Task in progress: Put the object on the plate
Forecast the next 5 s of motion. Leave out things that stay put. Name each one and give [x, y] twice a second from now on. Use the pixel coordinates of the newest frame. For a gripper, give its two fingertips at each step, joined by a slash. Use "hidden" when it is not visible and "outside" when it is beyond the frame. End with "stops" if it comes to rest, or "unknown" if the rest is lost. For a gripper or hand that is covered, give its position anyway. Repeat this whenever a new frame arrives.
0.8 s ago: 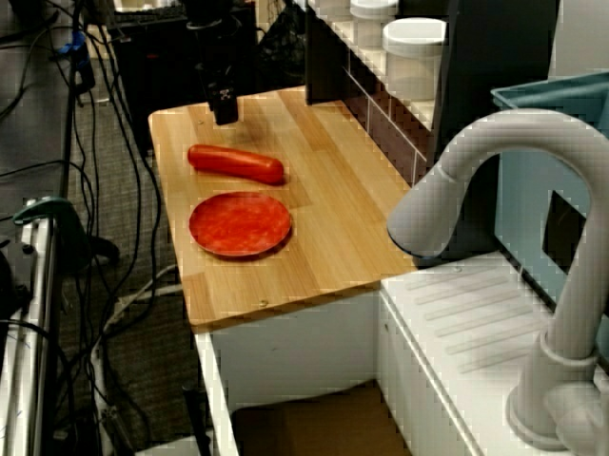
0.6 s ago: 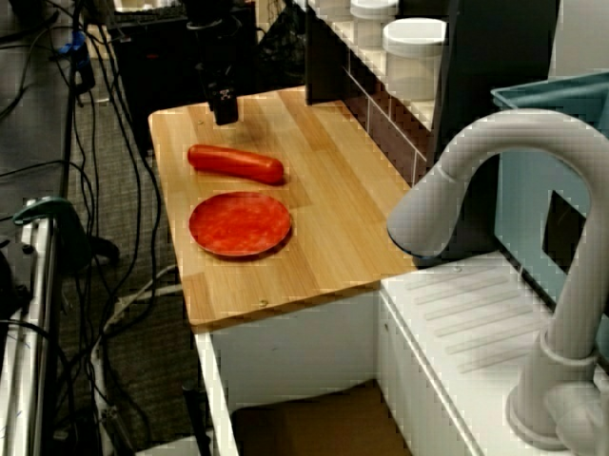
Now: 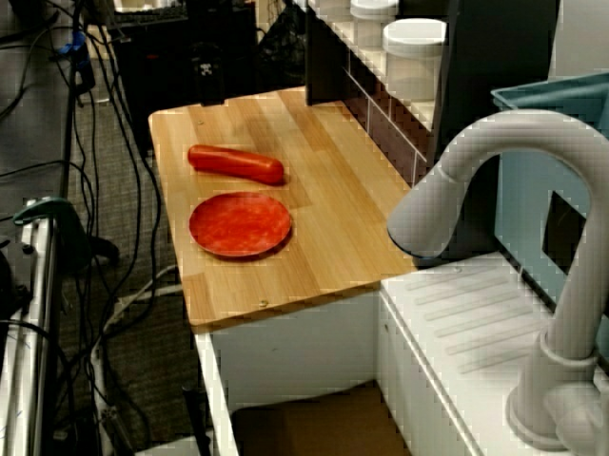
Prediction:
red sausage: [236, 163] [236, 163] [236, 163] [236, 163] [237, 162] [238, 155] [232, 139] [221, 138] [210, 137] [225, 161] [240, 184]
black robot gripper: [212, 103]/[217, 84] [194, 127]/[212, 109] [200, 131]/[225, 110] [213, 147]/[237, 124] [222, 164]/[242, 141] [229, 171]/[244, 148] [223, 155]/[238, 133] [211, 154]/[229, 132] [198, 153]/[221, 131] [205, 172]/[229, 148] [212, 190]/[237, 166]

